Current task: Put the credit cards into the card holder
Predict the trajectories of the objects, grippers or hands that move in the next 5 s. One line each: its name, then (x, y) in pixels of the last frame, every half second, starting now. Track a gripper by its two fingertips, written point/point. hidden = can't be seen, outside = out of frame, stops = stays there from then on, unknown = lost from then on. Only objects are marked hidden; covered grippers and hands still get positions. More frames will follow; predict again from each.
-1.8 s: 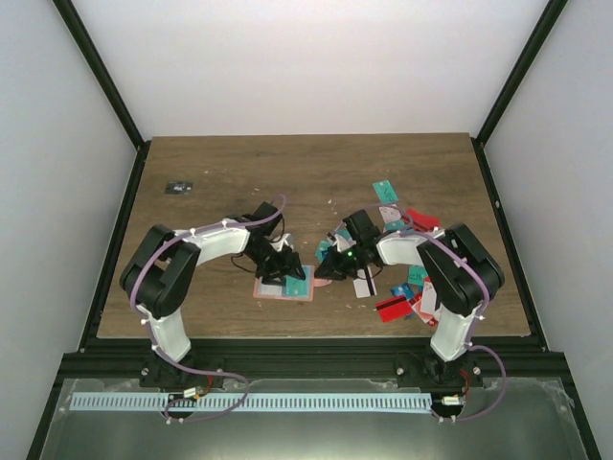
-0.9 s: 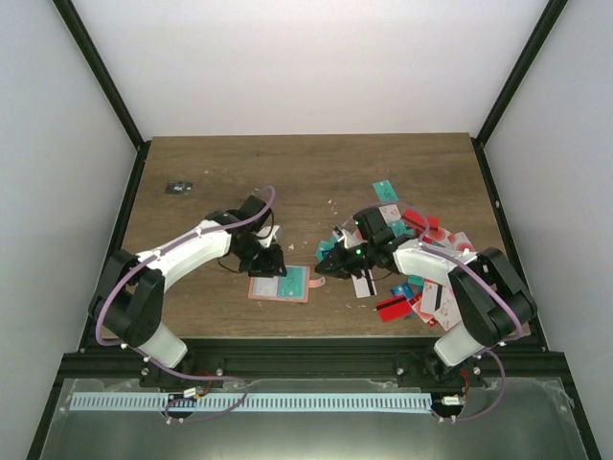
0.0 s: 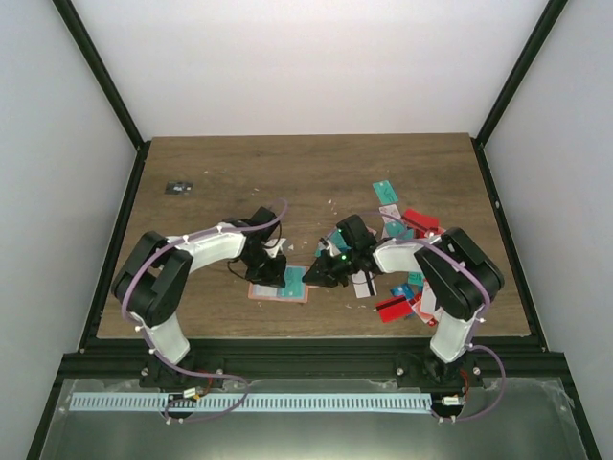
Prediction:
teal credit card: (291, 282) (291, 282) (291, 282) (290, 281) (283, 280) (273, 280) (266, 280) stops
robot's left gripper: (283, 285)/(284, 285) (283, 288)/(284, 288) (283, 288)/(284, 288) (282, 287)/(284, 287) (242, 262)/(253, 261) (237, 264)/(250, 262) (278, 255)/(289, 254) (320, 252)/(331, 253) (303, 247)/(311, 248) (314, 244)/(321, 245) (321, 243)/(327, 244)
robot's right gripper: (303, 280)/(306, 282) (301, 281)/(305, 283) (298, 280)/(302, 283) (291, 280)/(295, 282) (263, 267)/(273, 273) (260, 255)/(272, 261) (330, 255)/(352, 266) (356, 267)/(385, 286) (342, 257)/(366, 275) (341, 253)/(362, 271) (338, 256)/(358, 274)

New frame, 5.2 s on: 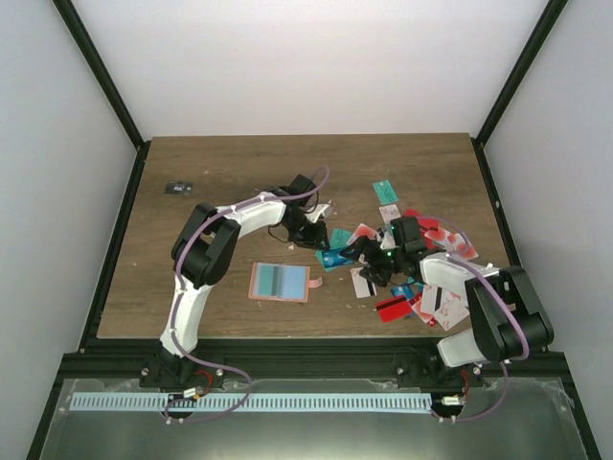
blue credit card: (337, 257) (337, 257) (339, 257) (339, 257) (338, 256) (336, 251) (328, 237) (301, 247) (292, 267) (289, 279) (288, 282)
robot's left gripper: (321, 248)/(327, 248) (322, 245)/(327, 245) (322, 251)/(327, 252) (322, 255)/(326, 255) (322, 255)/(326, 256) (314, 252)/(320, 253) (273, 212)/(282, 213) (248, 217)/(260, 220) (244, 238)/(254, 242) (269, 263)/(276, 266) (282, 272)/(286, 275)
robot's right gripper: (342, 252)/(361, 272) (343, 249)/(360, 268) (342, 247)/(358, 266) (340, 243)/(356, 261) (341, 251)/(349, 259) (345, 253)/(345, 254) (339, 237)/(340, 237) (309, 250)/(309, 250) (300, 267)/(300, 267) (301, 277)/(300, 276) (300, 279)/(300, 279)

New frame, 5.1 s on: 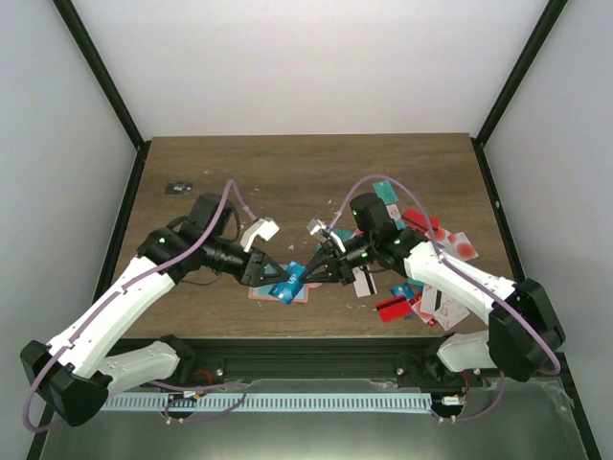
blue credit card: (288, 283) (288, 284) (289, 284) (282, 279) (275, 280) (275, 281) (276, 282) (279, 281) stops
robot's left gripper: (284, 275)/(288, 278) (286, 278)/(288, 280) (288, 280)/(289, 280) (279, 273)/(279, 274) (274, 277)/(274, 277) (272, 277)/(273, 277) (274, 278)/(274, 278) stops
robot's right gripper: (300, 280)/(300, 280) (301, 281)/(300, 281) (301, 284)/(298, 274) (305, 278)/(313, 274) (305, 276)/(314, 277) (298, 273)/(305, 274) (300, 278)/(306, 279) (302, 282)/(306, 282) (303, 281)/(306, 282) (307, 285)/(311, 285) (308, 285)/(311, 285)

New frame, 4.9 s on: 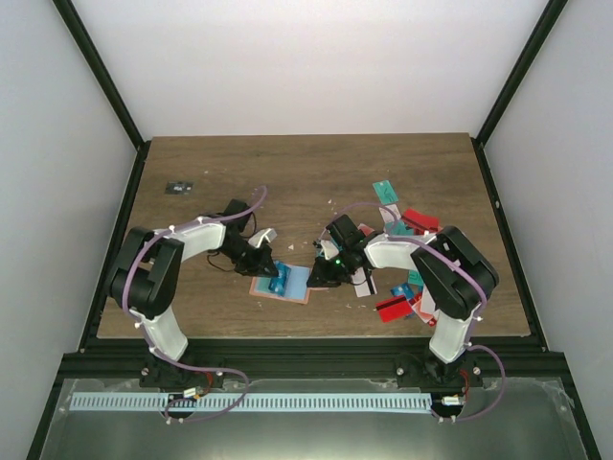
blue credit card: (279, 278) (282, 277) (285, 277) (289, 278) (292, 279) stops
robot's left gripper: (277, 275)/(278, 275) (278, 274)/(279, 274) (283, 273)/(284, 273) (286, 275)/(287, 275) (289, 276)/(289, 276) (292, 277)/(292, 277) (291, 277)/(295, 276) (282, 274)/(293, 272) (270, 251)/(287, 251) (243, 253)/(266, 253) (251, 269)/(271, 266)
robot's right gripper: (308, 285)/(311, 285) (308, 285)/(311, 285) (308, 285)/(311, 285) (308, 285)/(311, 285) (308, 285)/(311, 285) (307, 285)/(310, 285) (308, 285)/(311, 286) (306, 285)/(309, 285) (307, 282)/(312, 282) (316, 285)/(333, 287) (312, 288)/(328, 290)

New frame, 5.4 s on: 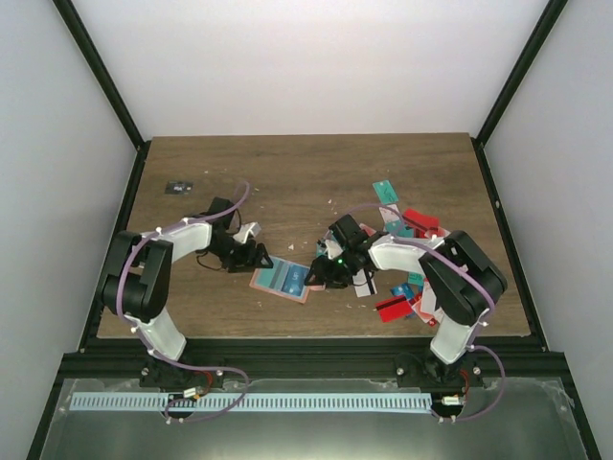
robot's left gripper: (255, 269)/(272, 266) (258, 266)/(273, 263) (261, 265)/(275, 261) (265, 265)/(279, 261) (278, 268)/(290, 265) (293, 262)/(304, 256) (239, 245)/(254, 239) (239, 275)/(252, 269) (255, 277)/(264, 270) (276, 272)/(285, 267) (302, 282)/(306, 281)
robot's right gripper: (306, 284)/(319, 286) (307, 284)/(313, 285) (305, 283)/(312, 284) (305, 283)/(311, 284) (302, 279)/(308, 280) (314, 270)/(321, 272) (318, 264)/(326, 266) (316, 270)/(323, 271) (311, 273)/(317, 275) stops

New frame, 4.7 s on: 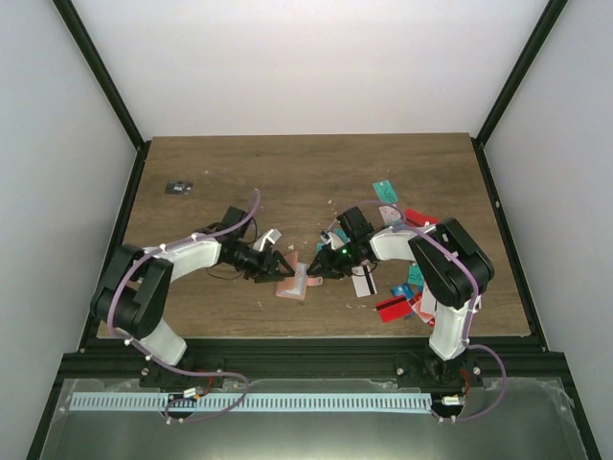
robot's left gripper: (285, 278)/(294, 274) (304, 281)/(304, 281) (304, 287)/(304, 287) (306, 288)/(308, 288) (297, 269)/(297, 269) (289, 283)/(290, 283) stops
robot's right gripper: (308, 273)/(313, 275) (315, 269)/(321, 271) (305, 258)/(308, 259) (304, 269)/(306, 270) (305, 271)/(307, 272) (308, 272)/(310, 273) (313, 257)/(319, 258) (326, 265)/(338, 266) (321, 277)/(330, 277) (320, 282)/(326, 282) (321, 281)/(322, 281)

